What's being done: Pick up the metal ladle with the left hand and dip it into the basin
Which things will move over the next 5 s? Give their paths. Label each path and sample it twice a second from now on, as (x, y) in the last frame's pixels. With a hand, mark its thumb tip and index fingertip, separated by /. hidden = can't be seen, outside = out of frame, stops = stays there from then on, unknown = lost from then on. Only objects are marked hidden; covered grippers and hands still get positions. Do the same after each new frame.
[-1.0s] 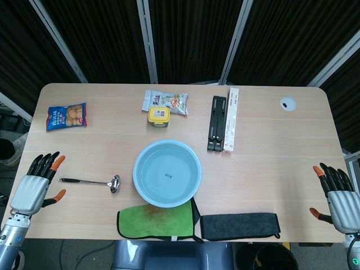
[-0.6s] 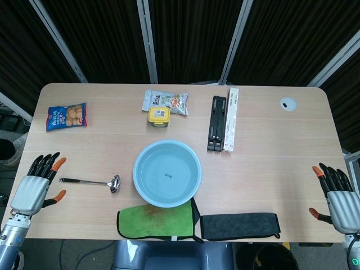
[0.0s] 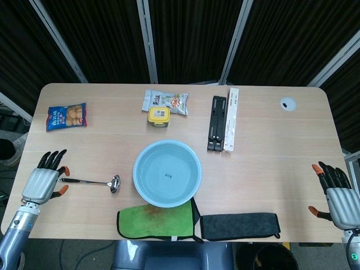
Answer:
metal ladle with black handle: (92, 183) (92, 183) (92, 183) (92, 183) (92, 183) (92, 183) (92, 183) (90, 183) (89, 184) (95, 191) (120, 206)
left hand: (67, 186)/(68, 174) (77, 185)/(78, 175) (85, 184)/(86, 176) (90, 185)/(92, 178) (91, 186)/(93, 180) (91, 187)/(92, 180) (90, 186)/(91, 180) (88, 184)/(89, 180) (87, 185)/(88, 181) (93, 191)/(94, 187) (118, 205)/(119, 202)
right hand: (309, 207)/(313, 165) (313, 205)/(318, 163) (316, 204)/(324, 162) (318, 204)/(326, 161) (319, 204)/(327, 161) (319, 203)/(328, 161) (319, 203)/(328, 160) (319, 203)/(327, 160) (318, 204)/(326, 161) (318, 205)/(326, 162) (319, 206)/(328, 164)

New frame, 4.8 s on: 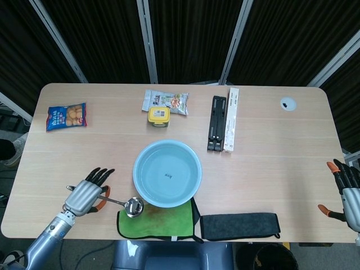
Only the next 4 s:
metal ladle with black handle: (107, 200) (139, 216) (138, 197) (139, 178) (144, 166) (149, 164) (151, 172) (151, 173) (148, 173)
left hand: (105, 200)/(107, 196) (136, 213)/(138, 210) (135, 195)/(137, 192) (136, 178)/(137, 174) (141, 166)/(142, 162) (147, 164)/(148, 160) (148, 173)/(150, 169) (147, 173)/(149, 169) (145, 173)/(146, 169)
right hand: (318, 205)/(327, 163) (321, 207)/(330, 164) (318, 207)/(326, 164) (318, 207)/(326, 164) (321, 206)/(331, 163) (325, 205)/(337, 162) stops

